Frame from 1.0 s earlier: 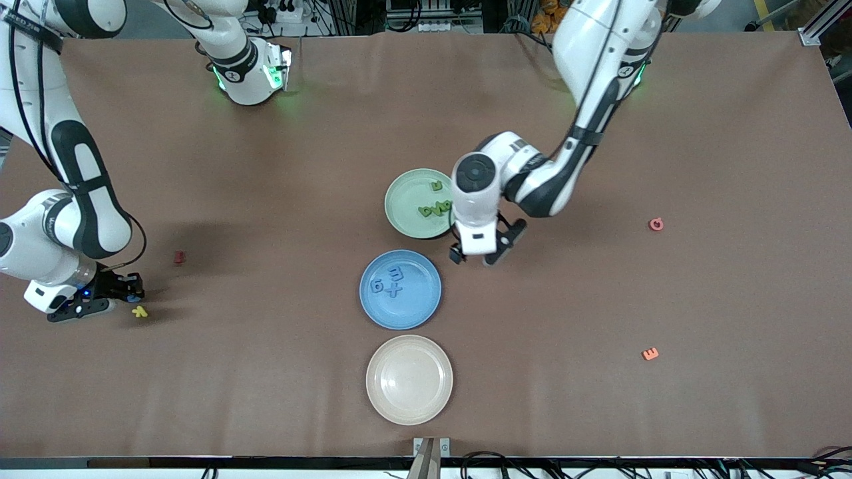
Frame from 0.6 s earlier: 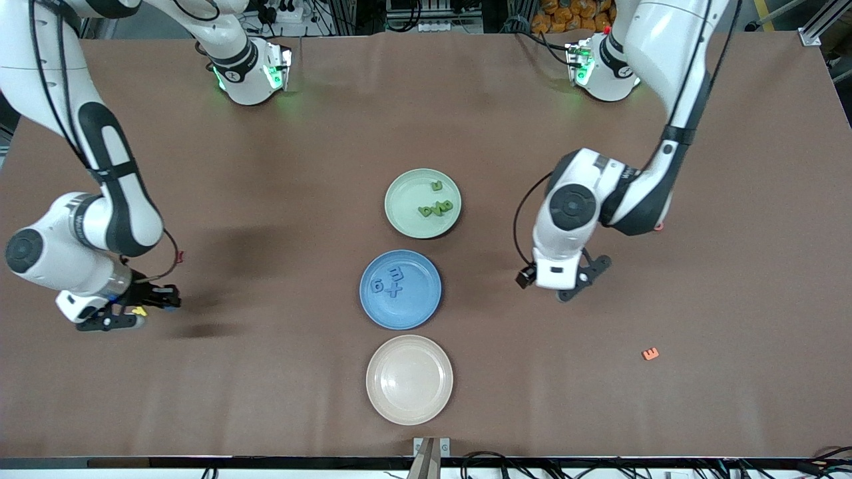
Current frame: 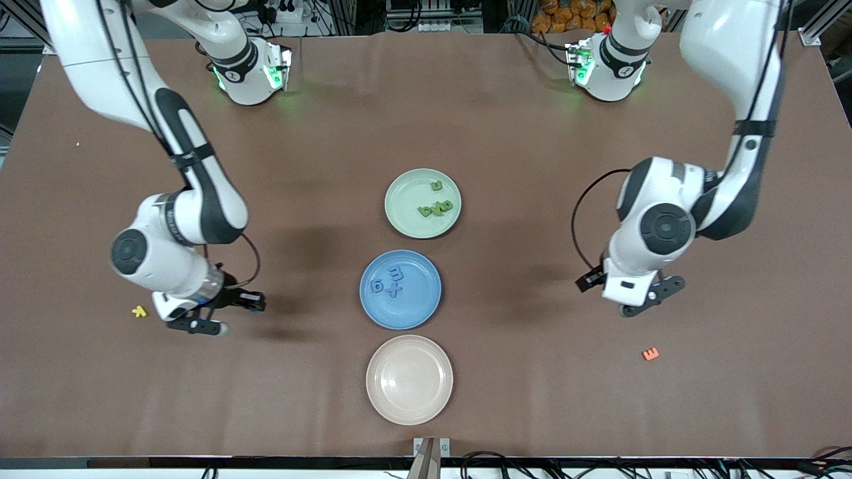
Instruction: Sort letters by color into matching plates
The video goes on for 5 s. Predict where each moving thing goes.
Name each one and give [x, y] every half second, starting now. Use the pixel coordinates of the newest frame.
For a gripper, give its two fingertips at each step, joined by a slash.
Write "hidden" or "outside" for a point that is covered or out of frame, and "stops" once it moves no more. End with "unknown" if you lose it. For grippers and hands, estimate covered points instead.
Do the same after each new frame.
robot's left gripper: [589, 283]/[623, 264] [628, 249]/[666, 235] [628, 226]/[667, 214] [647, 215]/[694, 209] [681, 180]/[735, 179] [689, 174]/[745, 174] [682, 171]/[739, 172] stops
robot's right gripper: [251, 305]/[263, 307] [327, 291]/[339, 295] [382, 277]/[394, 281] [359, 285]/[389, 288] [271, 312]/[309, 305] [165, 325]/[205, 315] [83, 303]/[128, 297] [20, 218]/[72, 212] [59, 173]/[112, 171] [53, 188]/[110, 189] [44, 192]/[103, 194]

